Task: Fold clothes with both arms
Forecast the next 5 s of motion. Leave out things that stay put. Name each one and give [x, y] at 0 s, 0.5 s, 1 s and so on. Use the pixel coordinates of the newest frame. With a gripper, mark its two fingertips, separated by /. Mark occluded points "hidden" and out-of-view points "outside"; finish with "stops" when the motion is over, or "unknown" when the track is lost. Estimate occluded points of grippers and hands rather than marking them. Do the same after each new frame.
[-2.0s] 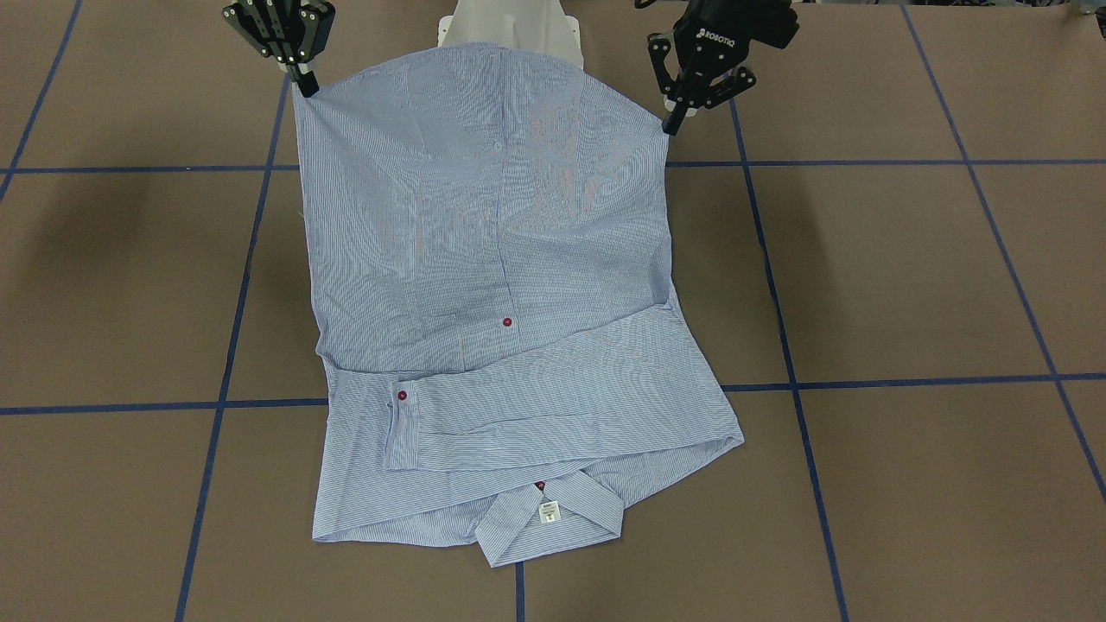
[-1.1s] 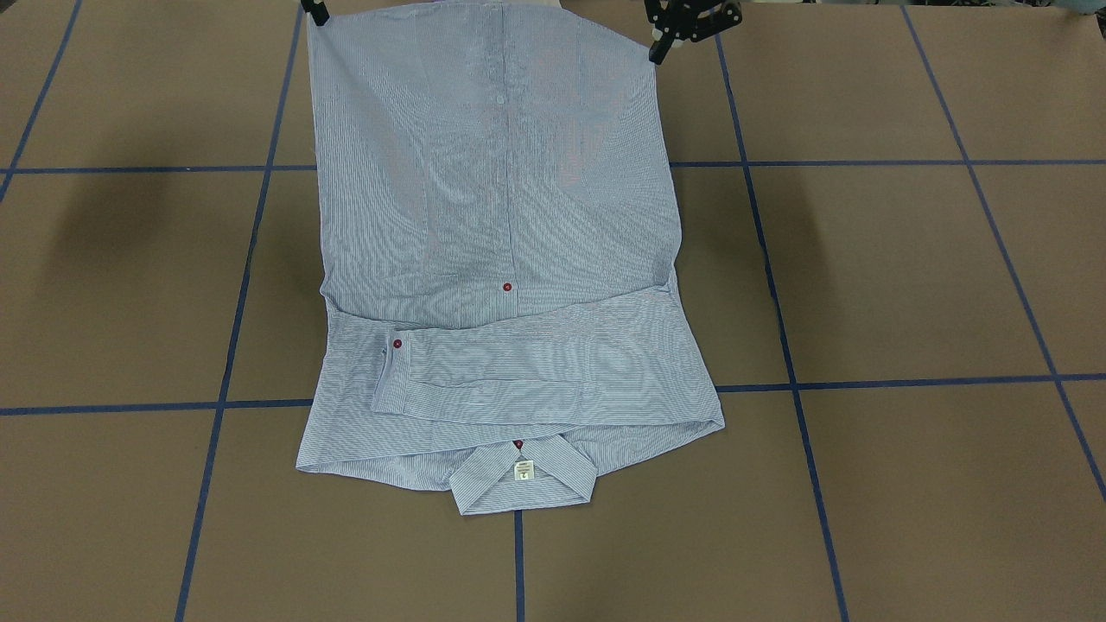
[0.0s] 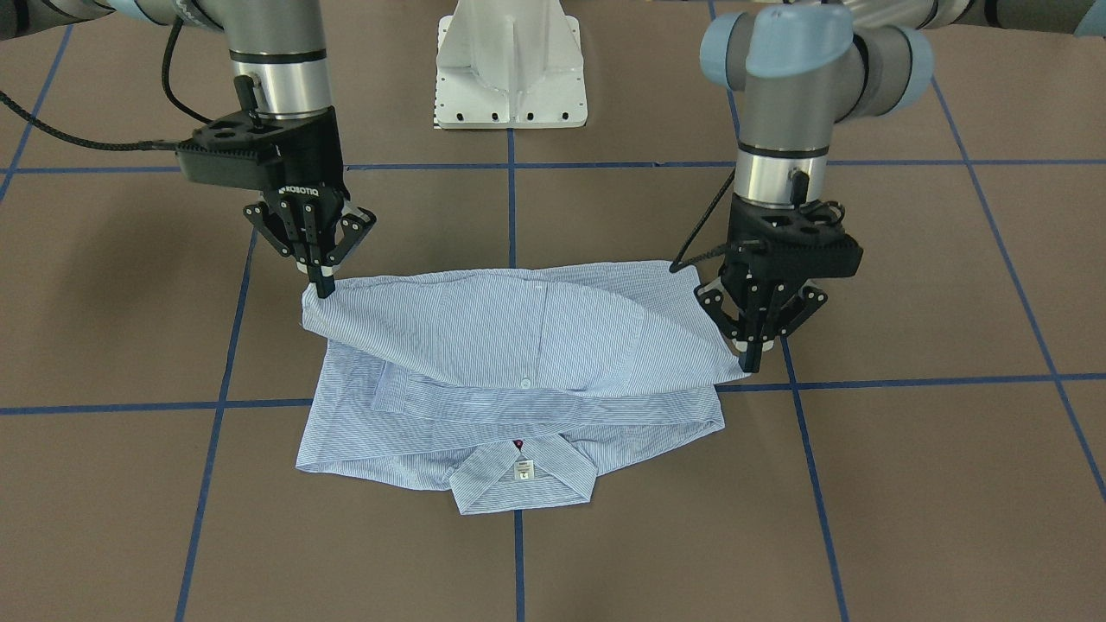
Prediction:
light blue striped shirt: [517, 375] [517, 375] [517, 375] [516, 382] [516, 391] [515, 400] [515, 403] [516, 403] [517, 403] [544, 417] [589, 441]
robot's left gripper: [749, 367]/[748, 367] [739, 446]/[738, 446] [741, 452]/[740, 452] [751, 457]/[731, 455] [755, 415]/[692, 397] [739, 331]/[681, 311] [707, 288]/[656, 269] [690, 284]/[653, 271] [669, 277]/[665, 276] [714, 311]/[713, 311] [803, 485]/[801, 485]
robot's right gripper: [325, 292]/[324, 292] [347, 383]/[346, 383] [320, 434]/[319, 433] [339, 457]/[302, 450] [367, 441]/[291, 433] [338, 393]/[261, 390] [338, 389]/[262, 386] [341, 388]/[265, 385] [345, 386]/[269, 383] [348, 385]/[273, 383] [353, 383]/[278, 380]

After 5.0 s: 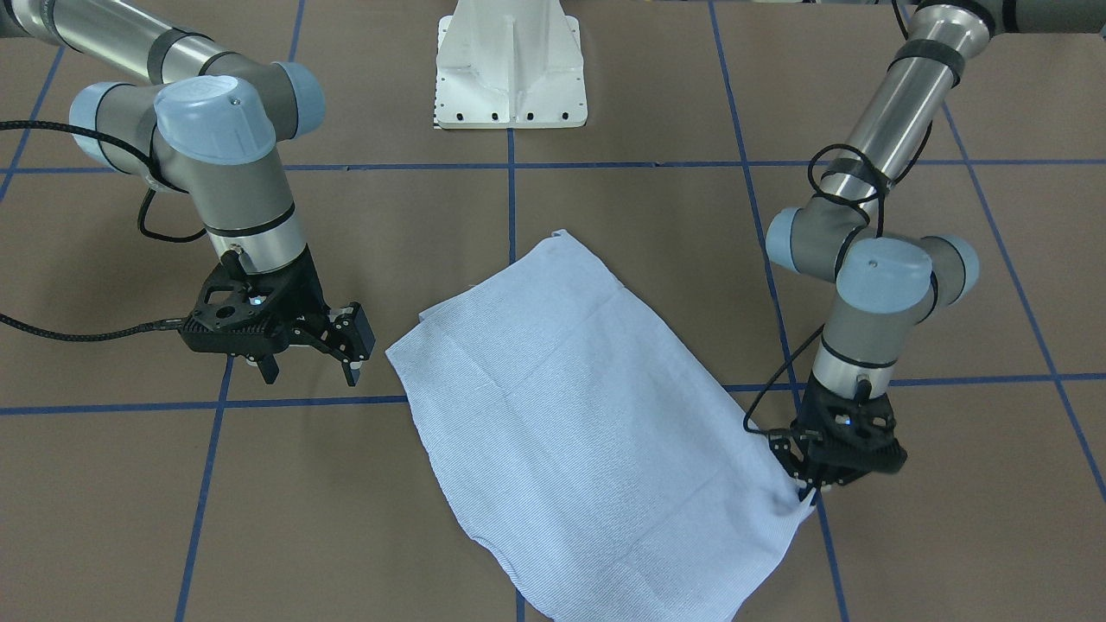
robot's left gripper: [803, 493]/[802, 493] [797, 578]/[784, 575] [857, 517]/[781, 491] [835, 428]/[761, 404] [826, 420]/[754, 397] [826, 420]/[754, 397] [826, 420]/[755, 397] [827, 420]/[755, 397] [824, 417]/[753, 394] [737, 332]/[680, 313] [666, 265]/[625, 262]
robot's right gripper: [353, 382]/[278, 380] [361, 377]/[287, 375] [420, 352]/[356, 340] [476, 314]/[431, 292] [480, 307]/[451, 290] [476, 312]/[447, 295] [479, 313]/[454, 298] [483, 317]/[463, 305] [477, 310]/[476, 309] [473, 296]/[472, 296] [473, 292]/[472, 292]

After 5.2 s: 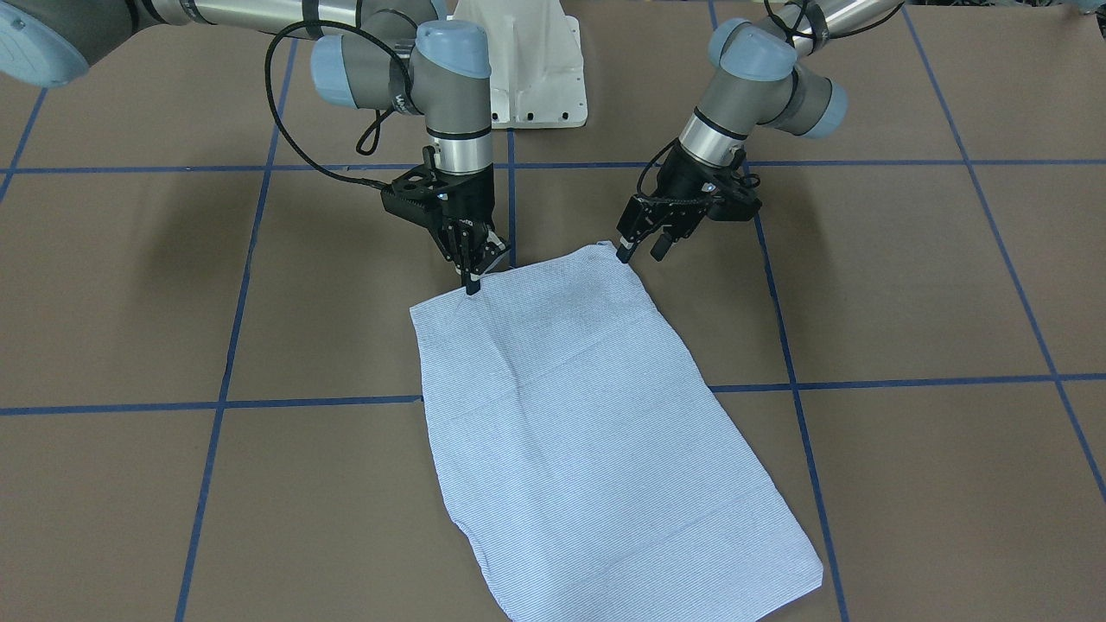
light blue striped shirt: [596, 454] [593, 451] [589, 448] [577, 437] [554, 405] [530, 352] [522, 331] [523, 325] [530, 338] [543, 375] [557, 401]
robot's left gripper: [655, 259]/[621, 260] [625, 250]/[600, 253] [612, 248]/[594, 250] [597, 247]/[597, 247] [555, 217]/[554, 217] [550, 158]/[549, 158] [567, 114]/[566, 114] [591, 141]/[591, 141] [635, 237]/[634, 237] [660, 312]/[660, 312] [679, 378]/[678, 378]
robot's right gripper: [473, 293]/[472, 292] [473, 293]/[472, 292] [473, 290]/[472, 290] [461, 276]/[460, 276] [459, 224]/[458, 224] [457, 152]/[456, 152] [440, 137]/[439, 136] [443, 130]/[442, 130] [473, 209]/[472, 209] [497, 295]/[496, 295] [520, 380]/[519, 380]

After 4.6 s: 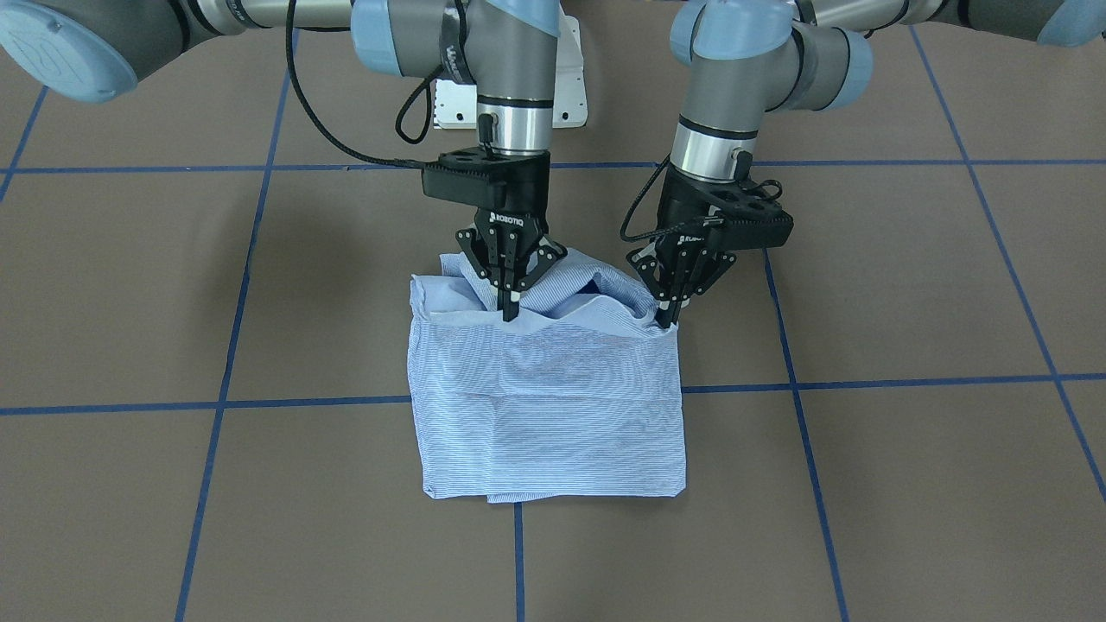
light blue striped shirt: [546, 384] [560, 406] [574, 427] stops
robot's left gripper: [664, 325]/[664, 325] [684, 396]/[683, 396] [708, 459]/[699, 460] [741, 445]/[669, 438] [848, 368]/[765, 347] outside/[1037, 266] outside outside outside outside outside
robot's right gripper: [507, 315]/[505, 315] [519, 386]/[518, 385] [527, 403]/[506, 397] [556, 406]/[488, 387] [392, 363]/[309, 349] [8, 300]/outside outside outside outside outside outside

